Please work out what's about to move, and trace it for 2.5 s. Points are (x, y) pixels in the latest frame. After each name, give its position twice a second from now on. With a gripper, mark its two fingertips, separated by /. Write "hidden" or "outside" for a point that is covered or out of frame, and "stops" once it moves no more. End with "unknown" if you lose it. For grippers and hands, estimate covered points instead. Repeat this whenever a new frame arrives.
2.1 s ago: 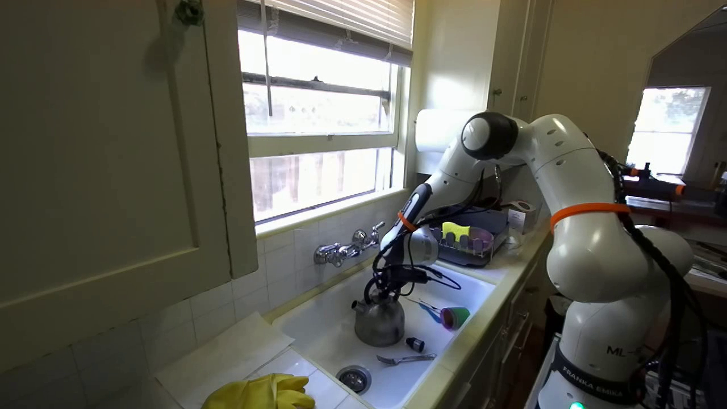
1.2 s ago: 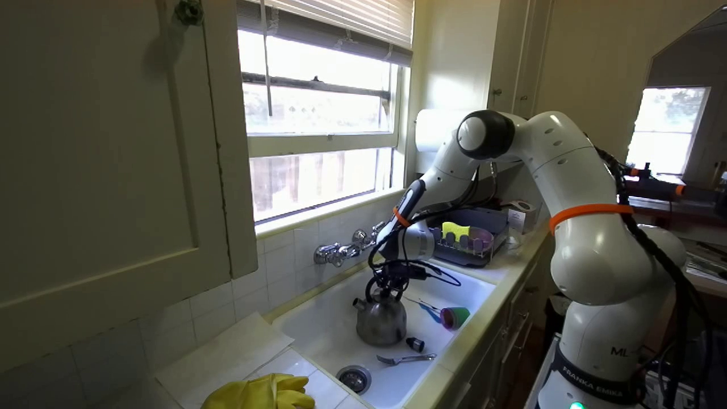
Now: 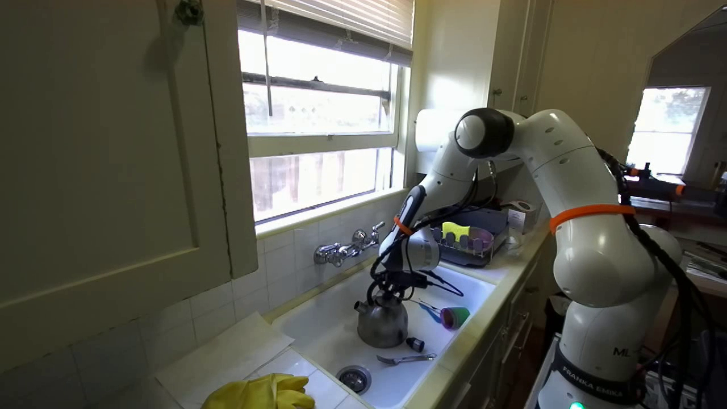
gripper: (389, 298)/(384, 297) (395, 301)/(383, 300) (400, 301)/(377, 300) (402, 303)/(381, 306) (400, 299)/(378, 305) (403, 292)/(380, 298)

